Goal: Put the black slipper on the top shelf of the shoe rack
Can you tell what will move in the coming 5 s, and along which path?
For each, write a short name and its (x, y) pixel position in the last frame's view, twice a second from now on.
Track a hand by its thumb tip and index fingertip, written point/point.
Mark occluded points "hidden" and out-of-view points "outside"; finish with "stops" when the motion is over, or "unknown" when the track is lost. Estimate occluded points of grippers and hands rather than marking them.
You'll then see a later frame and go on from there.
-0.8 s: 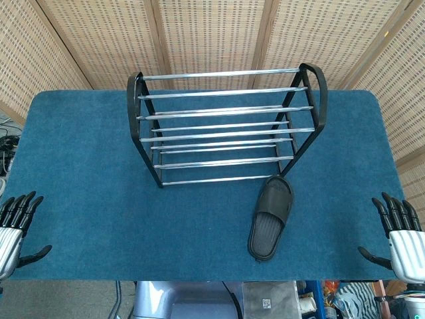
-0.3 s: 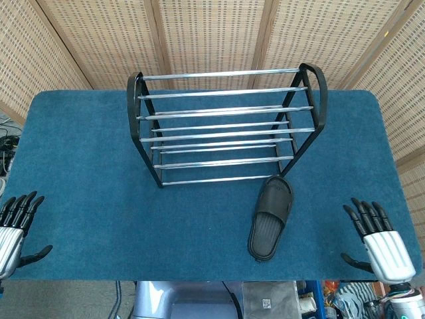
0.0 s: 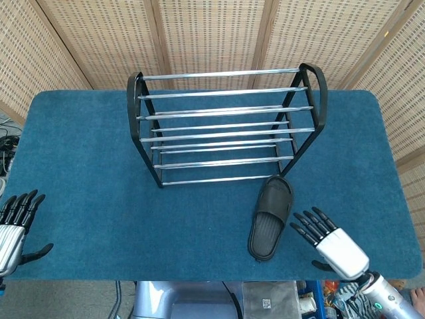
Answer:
black slipper: (271, 217) (271, 217) (271, 217) (271, 217) (269, 226) (268, 222) (267, 209) (266, 167) (260, 140) (252, 135) (251, 137)
left robot hand: (53, 244)/(45, 195) (54, 241)/(46, 191) (54, 239)/(46, 189) (53, 238)/(45, 189) (54, 239)/(45, 189) (55, 239)/(47, 189) (55, 239)/(47, 190) (55, 237)/(47, 188) (54, 235)/(46, 186) stops
right robot hand: (312, 262)/(290, 224) (277, 253)/(254, 238) (267, 250)/(247, 235) (262, 251)/(242, 239) (262, 258)/(248, 253) (263, 262)/(250, 259) (264, 256)/(251, 254) (257, 212)/(245, 208) (246, 185)/(232, 178) (236, 179)/(216, 161) (234, 183)/(218, 168)

